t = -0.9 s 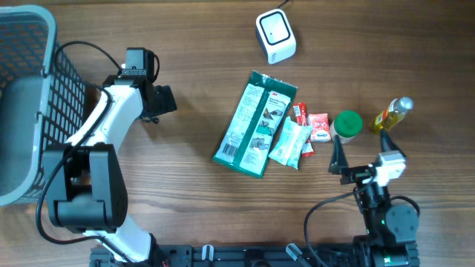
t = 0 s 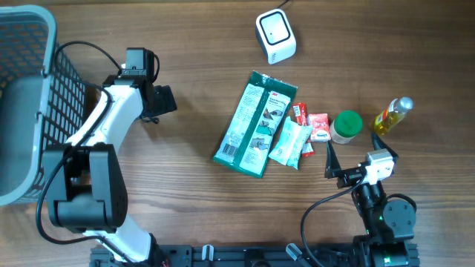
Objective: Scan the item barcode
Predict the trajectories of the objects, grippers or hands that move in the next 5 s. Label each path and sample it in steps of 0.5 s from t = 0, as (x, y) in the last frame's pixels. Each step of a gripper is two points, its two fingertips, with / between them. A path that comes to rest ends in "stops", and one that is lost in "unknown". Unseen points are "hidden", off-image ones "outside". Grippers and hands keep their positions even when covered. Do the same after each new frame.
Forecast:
robot's left gripper: (133, 114)/(166, 105) (132, 114)/(166, 105) (83, 84)/(128, 67) (34, 154)/(88, 138) (49, 157)/(95, 145) (69, 136)/(109, 137) (97, 132)/(131, 128) (116, 142)/(148, 132) (126, 142)/(165, 140) stops

